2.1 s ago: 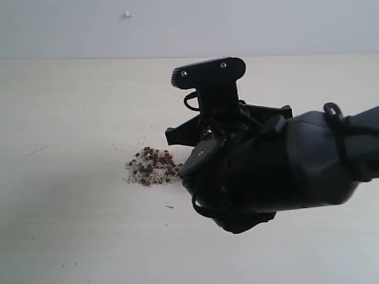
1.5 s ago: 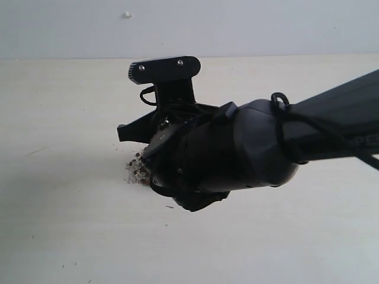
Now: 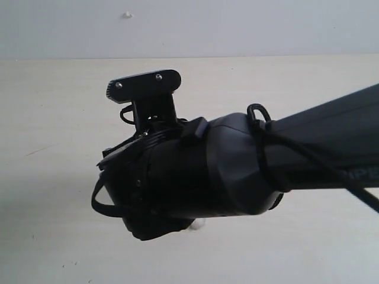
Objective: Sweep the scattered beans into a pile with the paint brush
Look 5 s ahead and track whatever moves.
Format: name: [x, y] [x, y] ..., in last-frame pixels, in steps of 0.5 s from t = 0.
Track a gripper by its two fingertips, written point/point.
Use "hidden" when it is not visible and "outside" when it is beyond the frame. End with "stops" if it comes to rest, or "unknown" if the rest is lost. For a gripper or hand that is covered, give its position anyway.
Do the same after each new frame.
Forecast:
wide wooden paint brush: [174, 191] hidden hidden [157, 94] [143, 67] [141, 94] [143, 112] [142, 129] [138, 125] [131, 110] [131, 118]
brown beans and white grains: hidden hidden [139, 173] [139, 173] [139, 173] [139, 173] [138, 174] [138, 181] [137, 184] stops
robot's right gripper: [169, 135]/[176, 133] [147, 117]/[154, 118] [127, 78]/[133, 73] [123, 96]/[124, 89] [125, 64]/[126, 56] [130, 90]/[130, 83] [133, 110]/[134, 104] [130, 129]/[130, 123] [126, 96]/[127, 89] [122, 98]/[122, 92] [118, 116]/[118, 110]

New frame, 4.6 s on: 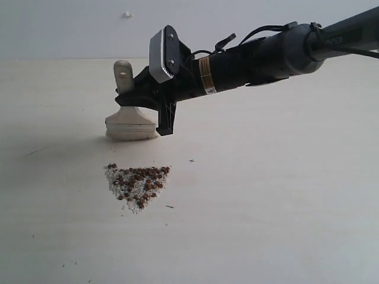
wide wooden paint brush: [129, 107] [131, 118] [130, 91] [131, 90] [133, 108] [147, 77] [244, 76] [330, 82] [268, 164] [250, 180] [233, 195]
robot's right gripper: [119, 100]/[119, 94] [116, 119]/[115, 114] [117, 84]/[117, 79] [113, 63]/[115, 57] [117, 108]/[117, 103] [115, 47]/[117, 42] [213, 22]/[219, 21] [335, 54]/[343, 51] [245, 123]/[251, 122] [219, 147]/[222, 148] [220, 164]/[223, 166]

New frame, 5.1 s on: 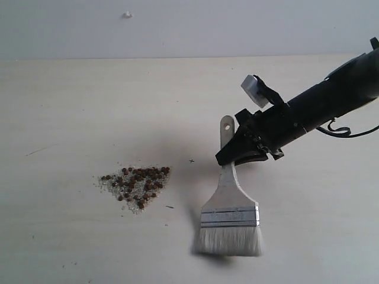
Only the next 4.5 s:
robot's right gripper: [220, 161]/[223, 163] [227, 146]/[242, 151] [330, 69]/[331, 69] outside outside outside outside outside stops

